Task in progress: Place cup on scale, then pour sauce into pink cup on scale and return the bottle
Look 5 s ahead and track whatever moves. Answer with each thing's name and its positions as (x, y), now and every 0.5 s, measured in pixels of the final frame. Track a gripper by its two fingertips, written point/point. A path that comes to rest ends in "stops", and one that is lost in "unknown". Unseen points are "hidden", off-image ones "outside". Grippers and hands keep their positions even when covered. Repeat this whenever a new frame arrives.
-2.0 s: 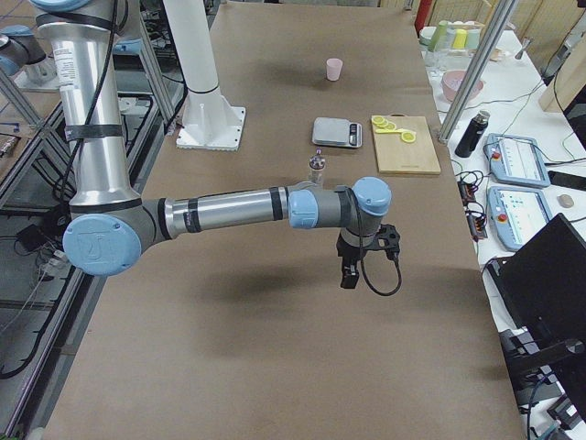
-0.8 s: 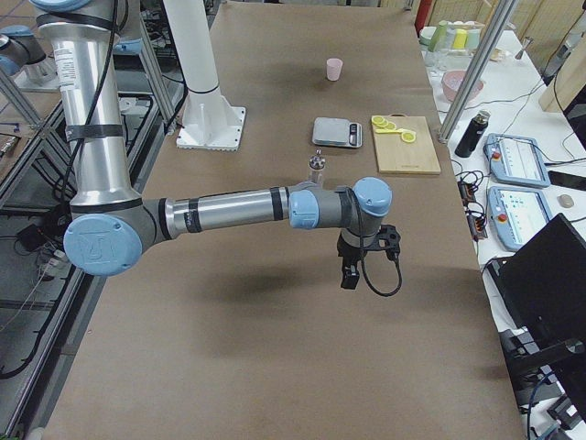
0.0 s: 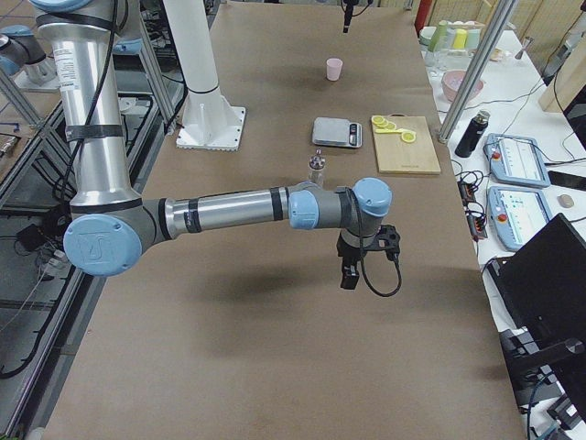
robot's left gripper: (345, 29)/(344, 36) (339, 40)/(338, 48) (336, 46)/(336, 54) (334, 52)/(334, 61) (333, 57)/(334, 63) (334, 59)/(334, 64) (333, 61)/(334, 67) (332, 64)/(333, 68) (332, 65)/(332, 68) (332, 66)/(332, 66) (338, 66)/(339, 67)

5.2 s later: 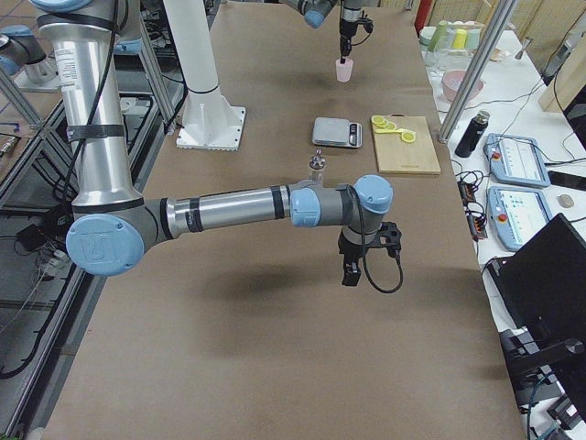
pink cup: (344, 71) (343, 78) (341, 86) (339, 95) (337, 103) (335, 112) (334, 115) stops
robot's left gripper: (341, 67)/(341, 67) (342, 74)/(342, 74) (337, 82)/(338, 82) (331, 92)/(332, 93) (332, 101)/(333, 101) (332, 108)/(332, 109) (330, 114)/(330, 114) (330, 114)/(330, 115) (330, 111)/(332, 117) (328, 99)/(331, 109) (332, 80)/(333, 89)
robot's right gripper: (342, 255)/(346, 284) (342, 255)/(345, 284) (342, 255)/(345, 284) (342, 255)/(345, 284) (342, 255)/(345, 283) (342, 255)/(346, 283) (343, 254)/(346, 282) (344, 253)/(347, 281) (345, 251)/(348, 280) (348, 241)/(353, 268) (352, 228)/(361, 254)

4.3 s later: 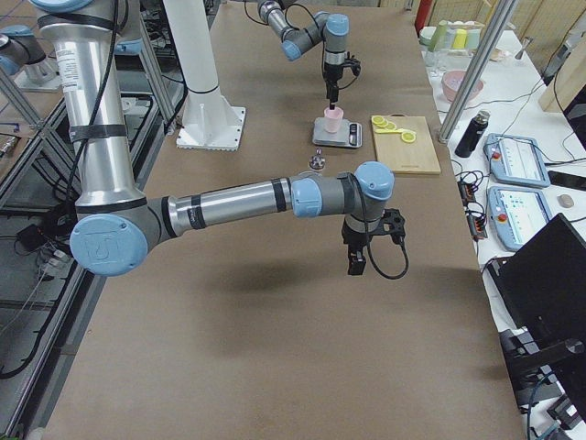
robot's left gripper: (329, 103)/(331, 113) (330, 88)/(332, 97) (335, 64)/(335, 72) (341, 39)/(342, 44) (341, 28)/(341, 34) stops
robot's right gripper: (347, 245)/(351, 273) (350, 232)/(357, 259) (359, 212)/(373, 236) (345, 212)/(361, 235) (328, 209)/(344, 233) (317, 213)/(337, 234) (315, 208)/(335, 226) (313, 198)/(331, 215) (306, 188)/(322, 203) (296, 175)/(312, 189) (297, 174)/(313, 188)

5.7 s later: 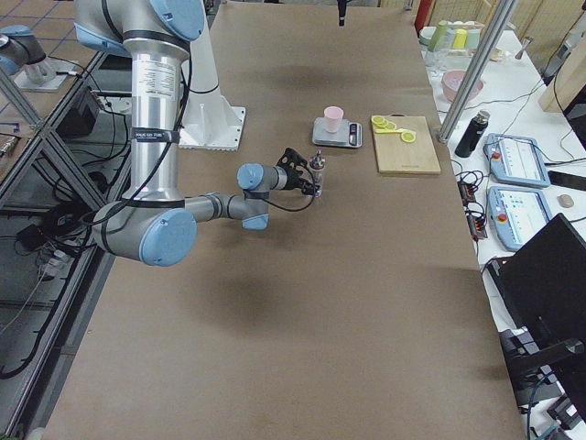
robot's right gripper: (303, 175)/(318, 188) (305, 175)/(321, 188) (306, 177)/(321, 190) (306, 174)/(321, 187) (307, 177)/(322, 189) (310, 175)/(324, 187) (311, 176)/(325, 188) (313, 174)/(326, 186) (315, 173)/(327, 183) (317, 172)/(328, 181) (321, 168)/(331, 177)

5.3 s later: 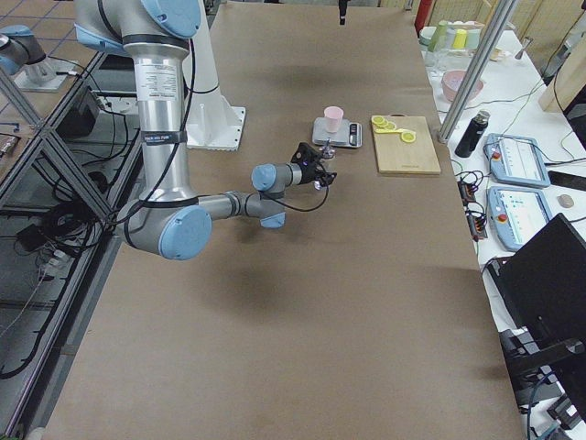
clear glass sauce bottle: (324, 167) (336, 158) (347, 149) (343, 132) (341, 126) (340, 125) (339, 124) (341, 127) stops
robot's left gripper: (341, 24)/(341, 30) (341, 18)/(340, 24) (340, 11)/(336, 17) (338, 8)/(334, 15) stops
robot's right gripper: (325, 166)/(336, 175) (338, 162)/(349, 171) (346, 155)/(358, 160) (348, 141)/(360, 141) (340, 134)/(351, 130) (339, 136)/(350, 129) (339, 135)/(350, 127) (342, 137)/(352, 128) (344, 138)/(355, 129) stops

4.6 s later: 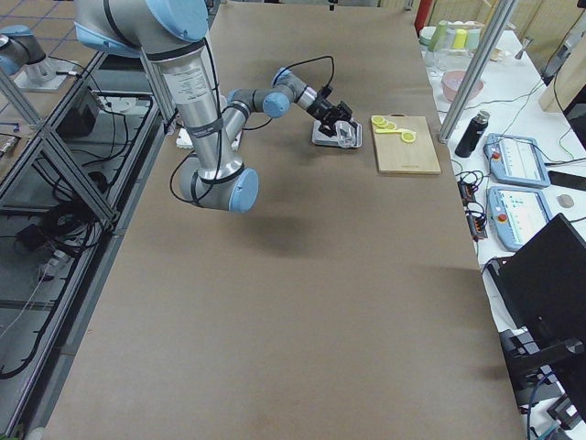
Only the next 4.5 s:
clear glass sauce bottle: (344, 129) (344, 129) (344, 128) (345, 127) (345, 125) (346, 124) (347, 124) (347, 124) (347, 133) (344, 153)
robot's right gripper: (346, 139)/(357, 129) (347, 140)/(357, 129) (347, 140)/(357, 129) (349, 138)/(358, 126) (349, 136)/(358, 124) (348, 130)/(358, 119) (346, 124)/(356, 116) (345, 126)/(355, 126) (348, 136)/(358, 141) (345, 150)/(353, 160)

